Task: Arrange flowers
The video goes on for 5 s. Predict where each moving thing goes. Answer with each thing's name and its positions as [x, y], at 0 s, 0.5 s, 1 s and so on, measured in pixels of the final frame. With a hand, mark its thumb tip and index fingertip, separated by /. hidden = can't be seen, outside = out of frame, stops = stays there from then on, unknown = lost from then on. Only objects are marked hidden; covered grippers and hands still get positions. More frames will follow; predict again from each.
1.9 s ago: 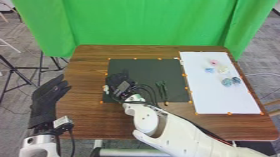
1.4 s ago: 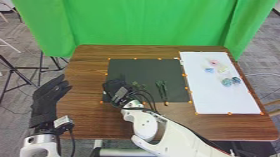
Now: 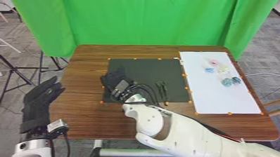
right robot hand: [105, 86]/[102, 78] [131, 75]/[130, 61] [171, 69]/[174, 58] [190, 72]/[192, 63] [208, 74]/[209, 68] [220, 77]/[220, 72] [221, 82]/[221, 77] [220, 84]/[220, 79] [218, 82]/[218, 78] [216, 81]/[216, 78] [189, 79]/[189, 74]

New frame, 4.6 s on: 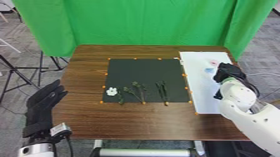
round pale teal flower: hidden hidden [137, 71] [130, 74] [122, 76] [117, 78] hidden hidden hidden [118, 87] [118, 87]
left robot hand: [54, 94]/[60, 80] [54, 93]/[60, 80] [55, 92]/[61, 79] [57, 90]/[63, 76] [60, 87]/[66, 74] [62, 85]/[69, 72] [64, 84]/[70, 71] [65, 83]/[71, 70] [59, 88]/[65, 75] [54, 93]/[60, 79] [53, 95]/[59, 82]
right robot hand: [216, 81]/[215, 78] [183, 78]/[182, 73] [149, 75]/[149, 69] [129, 77]/[128, 71] [121, 80]/[120, 74] [117, 81]/[116, 75] [117, 83]/[116, 77] [119, 86]/[118, 78] [118, 82]/[117, 72] [117, 77]/[116, 65] [143, 73]/[143, 61]

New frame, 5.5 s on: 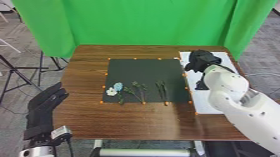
right robot hand: [186, 70]/[190, 60] [216, 71]/[220, 65] [234, 77]/[235, 72] [236, 79]/[237, 73] [236, 81]/[236, 75] [234, 83]/[233, 78] [232, 85]/[231, 80] [233, 85]/[232, 81] [216, 79]/[216, 75] [196, 72]/[195, 66] [173, 66]/[173, 61]

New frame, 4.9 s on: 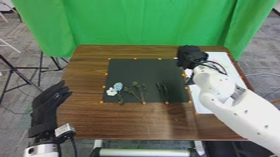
left robot hand: [58, 95]/[64, 81] [59, 94]/[65, 80] [61, 91]/[68, 78] [63, 89]/[70, 76] [64, 90]/[70, 77] [64, 90]/[71, 77] [65, 90]/[72, 77] [62, 93]/[68, 80] stops
right robot hand: [179, 65]/[179, 60] [148, 70]/[148, 64] [129, 76]/[128, 69] [126, 82]/[125, 76] [127, 83]/[126, 77] [128, 85]/[127, 78] [127, 85]/[126, 77] [131, 75]/[130, 64] [150, 64]/[151, 52] [175, 65]/[175, 56] [199, 66]/[200, 60]

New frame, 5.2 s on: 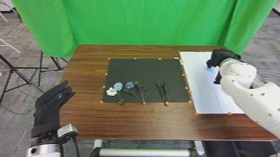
small light blue flower: [210, 70] hidden hidden hidden hidden hidden [171, 68] [144, 76] [143, 81] [147, 80] [143, 82]
right robot hand: [208, 67]/[210, 62] [207, 70]/[208, 65] [205, 74]/[206, 69] [204, 74]/[205, 69] [203, 72]/[204, 67] [195, 69]/[197, 64] [170, 71]/[171, 65] [144, 80]/[144, 73] [143, 84]/[143, 77] [147, 84]/[147, 77] [143, 86]/[142, 79]

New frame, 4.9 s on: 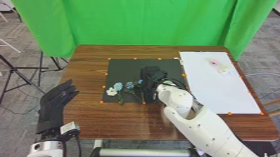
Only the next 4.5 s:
right robot hand: [143, 86]/[142, 79] [142, 87]/[142, 78] [140, 80]/[141, 68] [182, 62]/[185, 52] [213, 59]/[217, 52] [216, 68]/[218, 62] [220, 74]/[220, 68] [224, 77]/[223, 73] [226, 77]/[224, 73] [216, 70]/[216, 66]

